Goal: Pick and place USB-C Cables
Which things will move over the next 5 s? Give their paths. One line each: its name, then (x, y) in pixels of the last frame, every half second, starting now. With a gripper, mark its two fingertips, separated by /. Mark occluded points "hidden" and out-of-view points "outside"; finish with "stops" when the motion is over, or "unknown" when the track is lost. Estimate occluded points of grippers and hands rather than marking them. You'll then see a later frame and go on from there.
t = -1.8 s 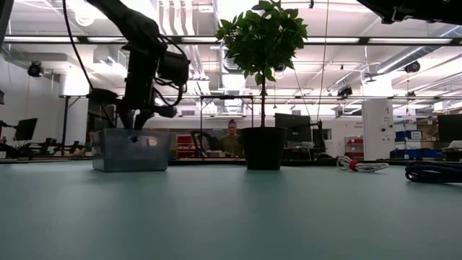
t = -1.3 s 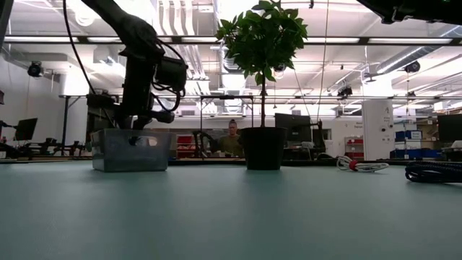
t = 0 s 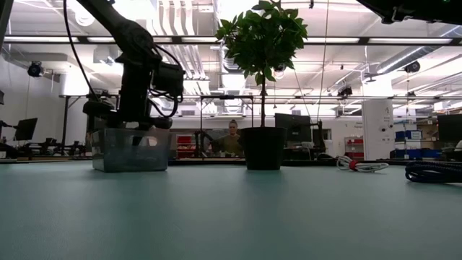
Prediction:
left gripper: (124, 151)/(135, 151) (131, 126)/(143, 126) (165, 72)/(173, 68) (181, 38)/(186, 38) (198, 4)/(199, 7) (192, 3)/(194, 6) (190, 3)/(192, 7) (190, 3)/(192, 8) (191, 4)/(191, 10) stops
right gripper: (346, 0)/(349, 0) (346, 0)/(349, 0) (346, 0)/(349, 0) (344, 34)/(346, 30) (341, 68)/(342, 60) (335, 97)/(339, 96) (341, 124)/(345, 123) (347, 139)/(352, 138) (350, 153)/(354, 151) (351, 168)/(354, 165) (352, 172)/(354, 170)

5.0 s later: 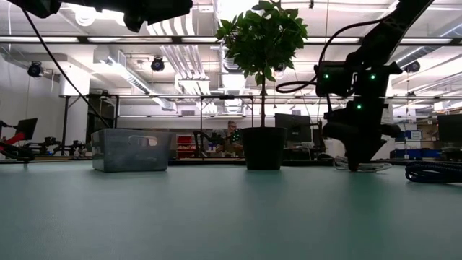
white coiled cable with red strap: (362, 165) (363, 164) (336, 136) (305, 104) (279, 83) (253, 63) (247, 59) (247, 58) (247, 58) (247, 58) (245, 61)
left gripper: (192, 5)/(190, 12) (192, 6)/(190, 13) (192, 6)/(190, 14) (194, 7)/(191, 16) (202, 9)/(199, 18) (211, 10)/(207, 21) (226, 20)/(219, 34) (242, 31)/(232, 49) (249, 37)/(243, 50) (250, 41)/(249, 46) (248, 44)/(248, 48)
right gripper: (352, 172)/(354, 170) (354, 171)/(356, 169) (327, 140)/(329, 139) (295, 106)/(297, 104) (270, 83)/(272, 81) (246, 60)/(247, 57) (241, 56)/(242, 52) stops

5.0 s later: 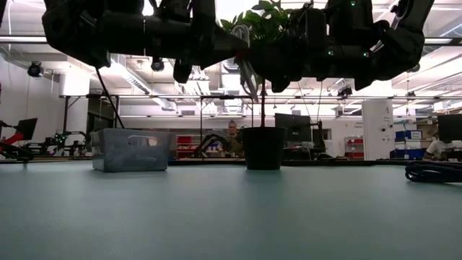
white coiled cable with red strap: (245, 61) (244, 63) (225, 62) (193, 71) (157, 88) (139, 108) (132, 121) (132, 131) (133, 137) (135, 144) (136, 147)
left gripper: (248, 44)/(248, 48) (247, 47)/(246, 51) (230, 47)/(229, 51) (199, 58)/(198, 61) (164, 78)/(162, 80) (148, 103)/(149, 103) (141, 120)/(144, 119) (140, 130)/(143, 130) (141, 136)/(145, 136) (142, 143)/(146, 142) (143, 146)/(147, 145)
right gripper: (238, 56)/(244, 53) (244, 56)/(250, 52) (260, 55)/(264, 50) (275, 55)/(279, 50) (288, 56)/(290, 50) (289, 59)/(292, 55) (291, 61)/(293, 57) (292, 62)/(293, 59) (292, 49)/(294, 44) (294, 46)/(296, 42) (296, 47)/(297, 43)

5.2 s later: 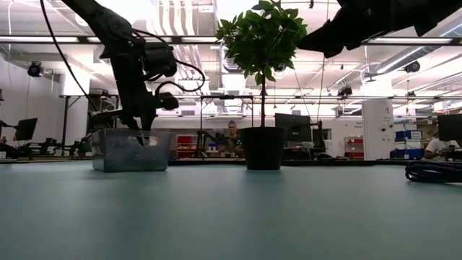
left gripper: (143, 146)/(147, 145) (143, 146)/(147, 145) (143, 146)/(148, 145) (140, 145)/(152, 142) (140, 131)/(154, 126) (154, 95)/(164, 91) (175, 48)/(179, 47) (202, 32)/(206, 30) (216, 4)/(220, 1) (209, 7)/(214, 3) (208, 10)/(214, 5)
right gripper: (296, 47)/(297, 43) (296, 48)/(298, 44) (297, 48)/(298, 45) (297, 48)/(298, 45) (297, 48)/(298, 45) (298, 50)/(300, 44) (299, 53)/(302, 42) (311, 44)/(318, 25) (339, 79)/(348, 68) (427, 132)/(442, 127) (452, 152)/(461, 148)

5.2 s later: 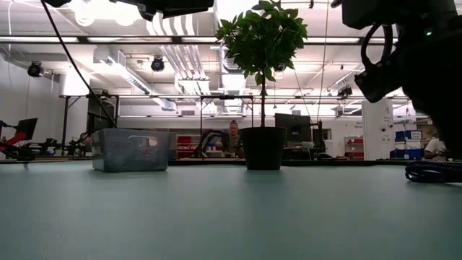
dark blue braided cable: (437, 173) (436, 173) (432, 165) (372, 115) (277, 40) (253, 26) (248, 26) (243, 25) (233, 21) (185, 30) (155, 67)
left gripper: (208, 10)/(214, 5) (207, 11)/(213, 6) (207, 11)/(213, 6) (209, 7)/(214, 4) (212, 1)/(216, 1) (225, 1)/(227, 0) (240, 2)/(241, 0) (248, 3)/(247, 0) (237, 1)/(237, 0) (188, 26)/(191, 23) (158, 65)/(162, 63)
right gripper: (455, 158)/(461, 153) (453, 176)/(459, 172) (445, 176)/(451, 173) (378, 114)/(383, 112) (275, 19)/(279, 19) (250, 0)/(254, 0) (245, 0)/(248, 0) (248, 0)/(251, 0) (271, 0)/(275, 0) (298, 0)/(301, 0) (311, 12)/(311, 9)

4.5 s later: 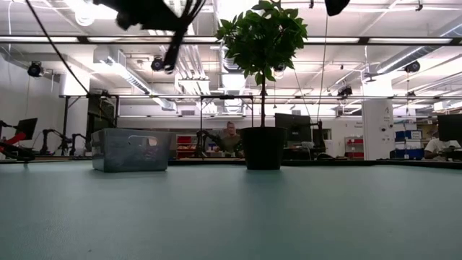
dark blue braided cable: (180, 32) (154, 69) (138, 93) (135, 101) (130, 114) (130, 121) (129, 123) (126, 126) (122, 134) (119, 141) (118, 144)
left gripper: (183, 29)/(186, 26) (156, 68)/(160, 66) (140, 93)/(143, 91) (134, 102)/(137, 102) (126, 113)/(130, 113) (124, 120)/(129, 119) (125, 124)/(131, 122) (123, 128)/(130, 126) (116, 135)/(122, 134) (111, 141)/(117, 140) (110, 144)/(116, 143)
right gripper: (300, 0)/(303, 0) (311, 13)/(312, 9) (319, 23)/(318, 17) (322, 28)/(321, 22) (324, 30)/(323, 25) (321, 30)/(319, 25) (318, 31)/(316, 26) stops

